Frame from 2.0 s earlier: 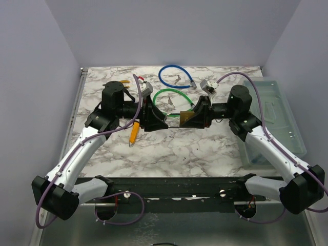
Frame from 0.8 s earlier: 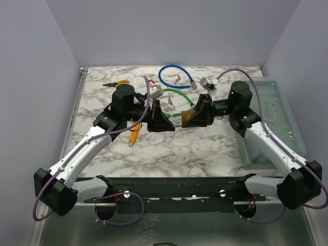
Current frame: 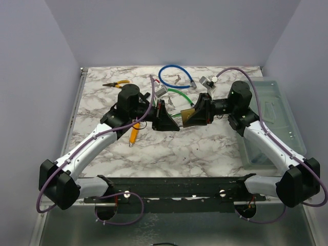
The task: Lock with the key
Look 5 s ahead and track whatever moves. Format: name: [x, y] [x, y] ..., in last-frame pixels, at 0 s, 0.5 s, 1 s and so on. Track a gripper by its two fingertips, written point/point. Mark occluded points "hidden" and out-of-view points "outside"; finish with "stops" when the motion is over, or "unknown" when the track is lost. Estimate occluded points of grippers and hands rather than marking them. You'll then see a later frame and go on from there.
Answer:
brass padlock: [184, 118] [182, 118] [182, 117] [184, 117] [185, 121] [184, 120] [182, 122] [182, 122] [182, 121] [183, 119] [184, 111]
robot's left gripper: [181, 128]/[181, 129] [184, 132]/[184, 133] [170, 120]/[171, 126] [175, 116]/[177, 125] [173, 117]/[174, 130] [181, 125]/[182, 132] [180, 130]/[180, 131] [179, 129]/[179, 129] [180, 128]/[180, 129] [178, 125]/[179, 129] [166, 110]/[168, 118]
robot's right gripper: [182, 123]/[181, 121] [181, 124]/[180, 122] [184, 118]/[183, 116] [184, 119]/[184, 117] [186, 124]/[185, 122] [185, 123]/[184, 121] [187, 132]/[184, 119] [186, 134]/[182, 122] [182, 134]/[180, 128] [180, 130]/[179, 127] [181, 120]/[181, 117]

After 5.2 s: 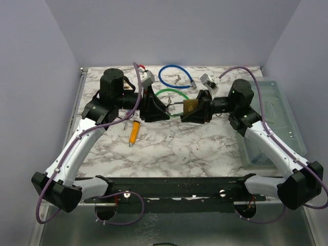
brass padlock: [185, 108] [187, 106] [187, 105] [188, 105] [188, 104] [188, 103] [188, 102] [185, 104] [183, 106] [178, 112] [177, 117]
robot's left gripper: [168, 110]/[170, 117] [170, 105]/[171, 109] [171, 105]/[171, 109] [175, 108]/[175, 109] [177, 108]/[177, 109] [179, 108]/[179, 109] [181, 107]/[181, 107] [182, 108]/[182, 109] [173, 107]/[173, 108] [168, 114]/[168, 114] [167, 118]/[167, 118]
robot's right gripper: [181, 119]/[181, 116] [181, 117]/[181, 114] [182, 117]/[181, 114] [181, 116]/[181, 113] [183, 116]/[182, 114] [182, 116]/[181, 114] [181, 115]/[181, 112] [182, 116]/[181, 113] [182, 117]/[180, 111] [190, 110]/[188, 101] [191, 118]/[190, 112]

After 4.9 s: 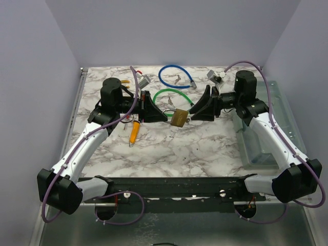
brass padlock: [177, 117] [177, 118] [178, 118] [172, 111] [168, 107] [171, 125] [172, 137] stops
small silver key with ring: [188, 120] [188, 121] [188, 122] [192, 123] [194, 124] [195, 126] [196, 127] [196, 128] [196, 128] [196, 127] [194, 124]
robot's left gripper: [167, 117]/[167, 118] [168, 118]/[168, 119] [168, 118]/[168, 119] [163, 111]/[163, 112] [161, 106]/[161, 106] [170, 118]/[170, 118] [170, 136]/[171, 136] [172, 133]/[172, 134] [172, 129]/[173, 130] [171, 118]/[176, 126] [143, 101]/[152, 105]
robot's right gripper: [191, 117]/[190, 111] [190, 122]/[188, 119] [189, 121]/[189, 121] [194, 122]/[194, 122] [197, 123]/[197, 123] [198, 125]/[198, 124] [198, 126]/[198, 125] [198, 127]/[198, 126] [198, 127]/[198, 127] [198, 127]/[198, 127] [197, 121]/[197, 121]

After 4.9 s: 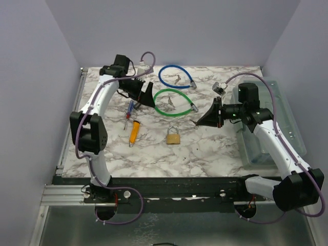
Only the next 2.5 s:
small silver key with ring: [195, 123] [189, 133] [186, 137] stops
robot's left gripper: [147, 101]/[155, 106] [139, 110]/[150, 112] [140, 108]/[151, 109] [140, 106]/[151, 107] [134, 93]/[147, 95] [115, 98]/[131, 96]
robot's right gripper: [197, 122]/[197, 122] [190, 131]/[190, 131] [187, 136]/[187, 136] [184, 136]/[189, 134] [186, 107]/[198, 100] [212, 94]/[227, 91]

